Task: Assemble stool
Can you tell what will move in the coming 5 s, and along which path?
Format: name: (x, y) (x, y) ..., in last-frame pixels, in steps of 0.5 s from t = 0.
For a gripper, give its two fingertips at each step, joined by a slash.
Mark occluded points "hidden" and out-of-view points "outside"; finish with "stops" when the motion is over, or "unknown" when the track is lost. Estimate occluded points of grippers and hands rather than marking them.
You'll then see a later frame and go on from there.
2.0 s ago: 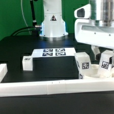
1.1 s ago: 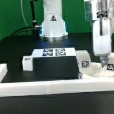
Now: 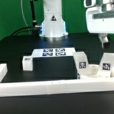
white stool leg: (82, 64) (82, 64) (82, 64) (82, 64) (82, 64) (82, 64) (83, 62) (84, 60) (87, 58) (91, 58) (92, 59)
white stool leg: (107, 66) (107, 66) (107, 66) (107, 66) (107, 66) (106, 66) (106, 66) (100, 67) (92, 67) (88, 66) (86, 66)
gripper: (108, 48)/outside (103, 51)/outside (103, 54)/outside (103, 55)/outside (104, 57)/outside (102, 64)/(110, 59) (102, 62)/(109, 60) (94, 62)/(106, 63) (89, 61)/(101, 64) (86, 61)/(93, 64) (83, 59)/(95, 66)

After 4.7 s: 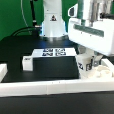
gripper: (85, 60)/(92, 64) (80, 53)/(95, 58) (78, 49)/(93, 53) (70, 49)/(86, 52) (57, 51)/(75, 53) (42, 54)/(64, 55) (28, 55)/(50, 55) (21, 58)/(41, 57) (19, 58)/(39, 57) (16, 59)/(35, 58) (17, 59)/(35, 58)

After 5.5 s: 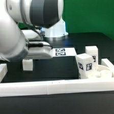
white stool leg: (28, 63) (28, 63) (29, 63) (29, 59) (27, 50) (36, 35) (50, 29) (68, 31) (90, 32) (102, 36) (105, 45)
gripper: (17, 60)/(35, 59) (20, 64)/(37, 64) (22, 64)/(34, 64) (23, 64)/(32, 64) (23, 45)/(33, 45) (28, 35)/(39, 35) (35, 28)/(47, 28) (64, 22)/(77, 23) (72, 24)/(84, 25) (100, 30)/(110, 31) (102, 35)/(112, 36)

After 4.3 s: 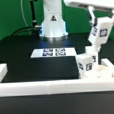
white stool leg: (101, 33) (104, 41) (106, 49) (109, 56) (109, 59) (109, 61) (109, 62) stops
gripper: (92, 24)/(103, 26) (100, 31)/(110, 32) (106, 41)/outside (106, 49)/outside (107, 52)/outside (108, 55)/outside (104, 54)/outside (102, 54)/outside (105, 46)/outside (91, 42)/(112, 41) (92, 42)/(113, 42)

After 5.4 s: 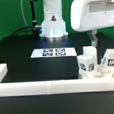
white stool leg: (90, 59) (90, 59) (90, 59) (89, 59) (88, 58) (87, 58) (87, 58) (87, 58) (87, 58) (87, 58) (91, 58)
white stool leg: (87, 67) (87, 67) (87, 67) (87, 67) (86, 67) (85, 67) (85, 67) (85, 67) (85, 67) (85, 67) (87, 67)
white stool leg: (109, 62) (109, 62) (109, 62) (108, 62) (106, 61) (104, 60) (105, 60) (105, 60) (105, 60) (106, 60) (109, 61)
round white stool seat: (95, 75) (95, 75) (95, 75) (95, 75) (94, 75) (93, 75) (92, 75) (92, 75) (92, 75) (93, 75) (95, 75)
gripper: (97, 45)/outside (98, 46)/(111, 42) (113, 50)/outside outside outside outside outside outside/(110, 43) (110, 51)/(101, 44) (106, 56)/(99, 50) (101, 53)/(101, 53)

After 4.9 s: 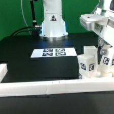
white stool leg: (91, 58) (90, 59) (90, 59) (90, 59) (90, 59) (90, 58) (91, 57) (91, 57) (93, 56) (93, 56) (93, 55)
white stool leg: (88, 66) (87, 67) (87, 67) (87, 67) (87, 67) (87, 66) (84, 63) (84, 63) (84, 62) (84, 62) (85, 63)
white stool leg: (109, 61) (109, 62) (109, 62) (109, 62) (109, 62) (109, 61) (107, 61) (106, 61) (105, 62) (104, 62) (104, 62)
round white stool seat: (95, 75) (95, 75) (95, 75) (95, 75) (95, 75) (95, 75) (93, 72) (93, 72) stops
gripper: (102, 54)/(101, 53) (101, 52)/(101, 52) (109, 49)/(104, 44) (107, 54)/(104, 45) (112, 60)/(109, 51) (109, 60)/(109, 55) (105, 59)/(110, 56) (102, 59)/(112, 57) (101, 57)/(112, 59) (102, 58)/(113, 61) (104, 58)/(108, 62)

